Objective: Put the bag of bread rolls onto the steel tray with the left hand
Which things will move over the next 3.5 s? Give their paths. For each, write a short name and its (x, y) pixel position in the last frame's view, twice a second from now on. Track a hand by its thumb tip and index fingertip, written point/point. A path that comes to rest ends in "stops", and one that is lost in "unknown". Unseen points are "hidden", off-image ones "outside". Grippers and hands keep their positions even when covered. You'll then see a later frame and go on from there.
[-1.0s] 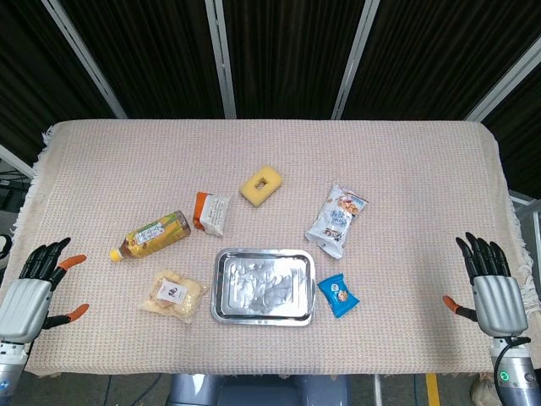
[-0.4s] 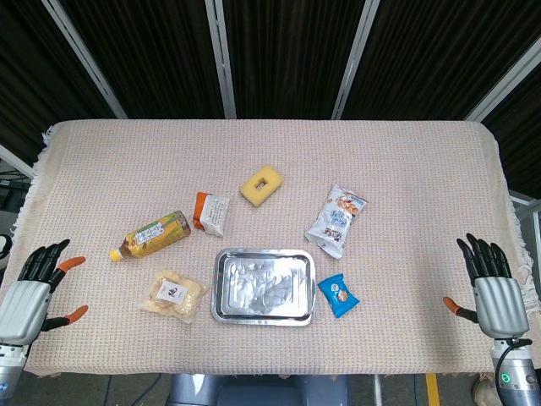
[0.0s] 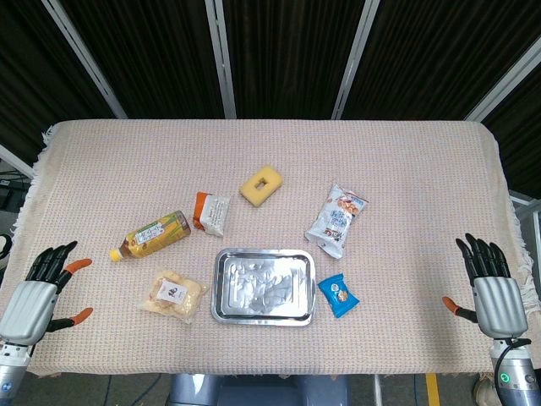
clear bag of bread rolls: (175, 295) (175, 295) (175, 295) (178, 297) (177, 283) (204, 278) (252, 290) (262, 293)
left robot hand: (92, 310)/(91, 261) (127, 324)/(139, 267) (157, 317)/(175, 264) (177, 312)/(192, 278) (180, 298)/(191, 268) (204, 292)/(216, 263) (242, 299)/(264, 251) (199, 279)/(215, 228)

